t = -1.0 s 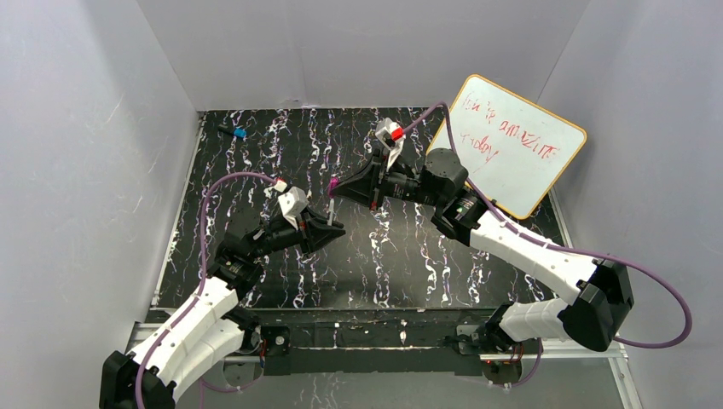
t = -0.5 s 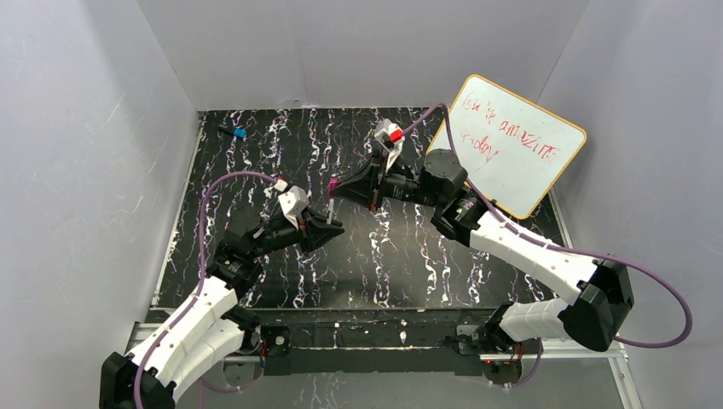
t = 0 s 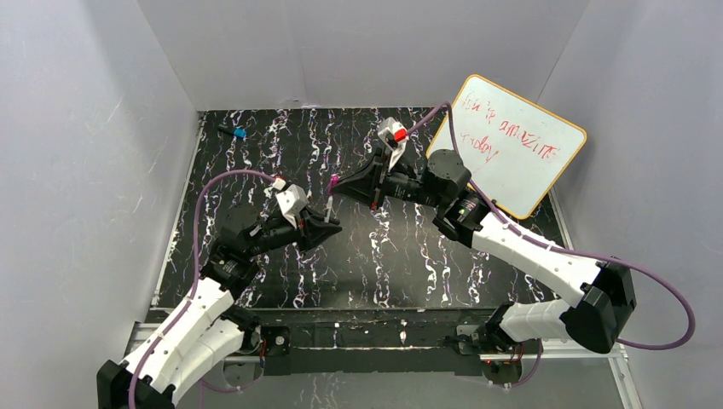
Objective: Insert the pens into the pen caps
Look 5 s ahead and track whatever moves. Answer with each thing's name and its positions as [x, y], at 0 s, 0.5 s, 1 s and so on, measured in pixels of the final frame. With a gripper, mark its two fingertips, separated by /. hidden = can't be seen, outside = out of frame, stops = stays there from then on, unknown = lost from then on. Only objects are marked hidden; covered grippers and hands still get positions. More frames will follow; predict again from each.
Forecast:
magenta pen cap: [333, 184] [332, 188] [332, 186] [332, 183] [333, 191] [333, 201] [332, 208] [333, 204] [335, 195] stops
robot's right gripper: [332, 186]/[332, 186] [332, 190]/[332, 189] [330, 189]/[330, 189] [327, 205]/[334, 187] [328, 209]/[335, 182] [321, 211]/[326, 187] [321, 194]/[321, 193] [322, 194]/[322, 193] [325, 177]/[325, 175] [325, 180]/[325, 178] [327, 186]/[327, 184]

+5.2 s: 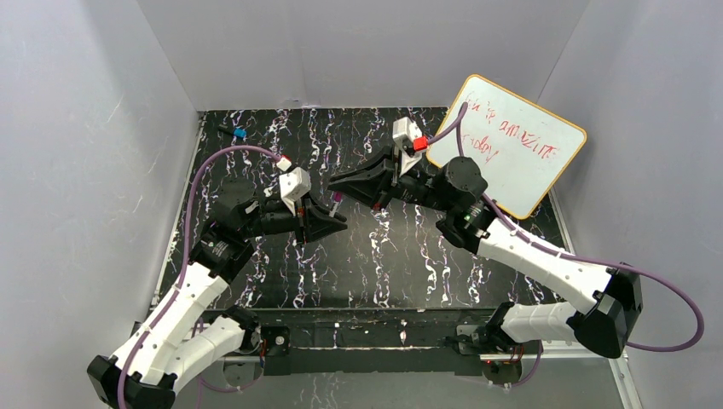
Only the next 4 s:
white pen: [333, 210] [332, 216] [329, 211] hidden hidden hidden hidden [304, 211] [304, 211]
magenta pen cap: [338, 197] [336, 199] [334, 195] hidden hidden hidden hidden [311, 194] [311, 194]
robot's left gripper: [346, 219]/[346, 221] [347, 221]/[347, 222] [339, 229]/[340, 229] [320, 201]/[321, 201] [311, 213]/[312, 213] [306, 214]/[311, 214] [307, 197]/[317, 199] [292, 153]/[321, 161] [285, 151]/[314, 157]
robot's right gripper: [327, 186]/[327, 185] [335, 181]/[336, 179] [356, 184]/[383, 158] [385, 199]/[412, 174] [413, 209]/[439, 185] [410, 213]/[436, 189] [403, 212]/[431, 189] [363, 207]/[390, 189] [394, 168]/[424, 164]

